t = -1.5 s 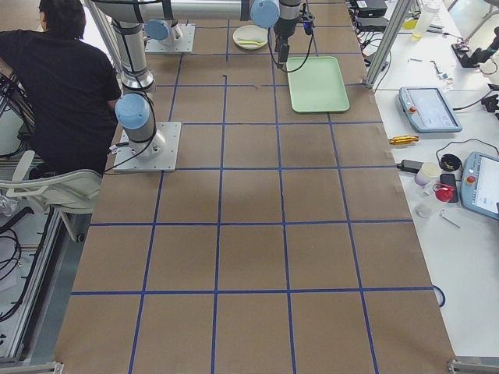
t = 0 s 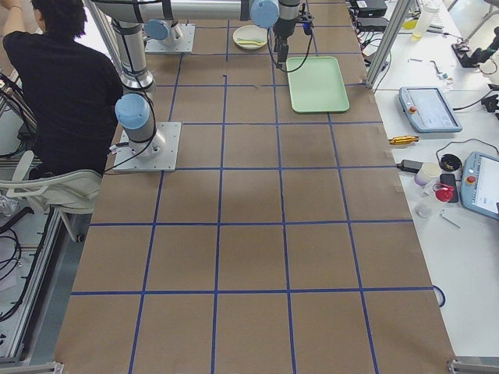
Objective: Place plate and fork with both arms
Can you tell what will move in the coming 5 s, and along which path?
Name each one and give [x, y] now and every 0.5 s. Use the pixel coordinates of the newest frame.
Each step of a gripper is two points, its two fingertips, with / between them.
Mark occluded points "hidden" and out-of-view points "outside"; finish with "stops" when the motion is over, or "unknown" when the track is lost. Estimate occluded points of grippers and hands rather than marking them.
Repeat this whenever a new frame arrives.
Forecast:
white round plate: [250, 37] [250, 37] [250, 37] [250, 37] [249, 37] [249, 37] [253, 37] [273, 39] [292, 41] [306, 52] [314, 73]
yellow plastic fork: [249, 42] [249, 42] [249, 42] [249, 42] [248, 42] [247, 42] [252, 43] [272, 45] [291, 47] [305, 59] [313, 80]
pale green spoon: [248, 37] [248, 37] [248, 37] [248, 37] [247, 37] [246, 37] [251, 38] [270, 40] [289, 41] [302, 54] [310, 74]
robot's left gripper: outside/[258, 7] outside/[258, 6] outside/[260, 5] outside/[258, 4] [254, 14]/[252, 17] [249, 24]/[247, 26] [250, 25]/[250, 25] [257, 17]/[257, 17] [276, 21]/[277, 21] [298, 46]/[299, 46] [304, 63]/[305, 63]

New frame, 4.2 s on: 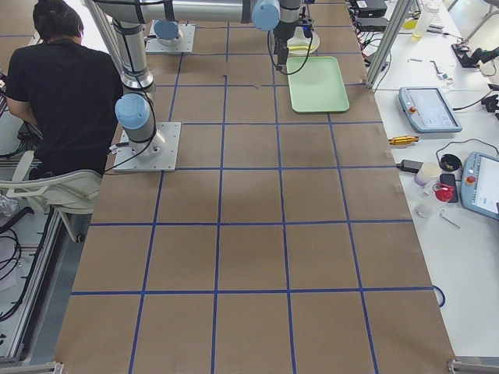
white round plate: [301, 41] [310, 62] [314, 77] [313, 81] stops
yellow plastic fork: [300, 48] [308, 68] [313, 84] [313, 88] [313, 88] [313, 88] [313, 88] [313, 88] [313, 88] [314, 84] [316, 80]
pale green spoon: [298, 42] [306, 63] [311, 78] [310, 82] [310, 82] [310, 82] hidden hidden hidden hidden [310, 82]
robot's left gripper: [289, 31]/[289, 31] [302, 55]/[303, 55] [304, 68]/[304, 68] [304, 67]/[307, 68] [302, 32]/[306, 38] [289, 9]/[291, 17] [283, 7]/[285, 16] [282, 7]/[284, 15] stops
robot's right gripper: [277, 55]/[279, 70] [276, 55]/[278, 70] [276, 56]/[277, 71] [282, 58]/[284, 73] [307, 64]/[309, 78] [315, 74]/[316, 81] [314, 80]/[315, 86] [311, 84]/[312, 90] [309, 86]/[310, 91] [309, 88]/[309, 90] [313, 80]/[313, 82]

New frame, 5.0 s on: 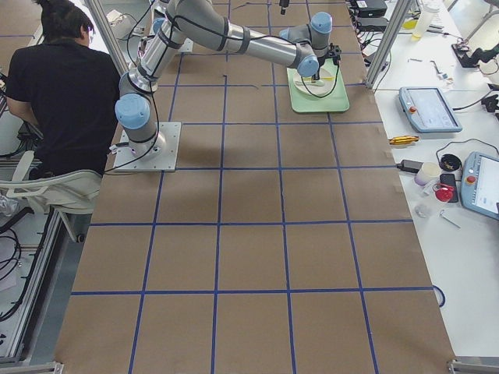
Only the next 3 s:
yellow plastic fork: [316, 79] [321, 91] [321, 95] [319, 97] stops
robot's left gripper: [281, 4]/[283, 12] [281, 3]/[283, 11] [281, 3]/[283, 11] [281, 3]/[282, 11] [282, 1]/[284, 9] outside/[283, 3] outside
robot's right gripper: [314, 80]/[314, 81] [319, 92]/[319, 94] [315, 95]/[315, 97] [315, 98]/[315, 101] [313, 91]/[316, 105] [302, 70]/[305, 85] [287, 52]/[288, 66]

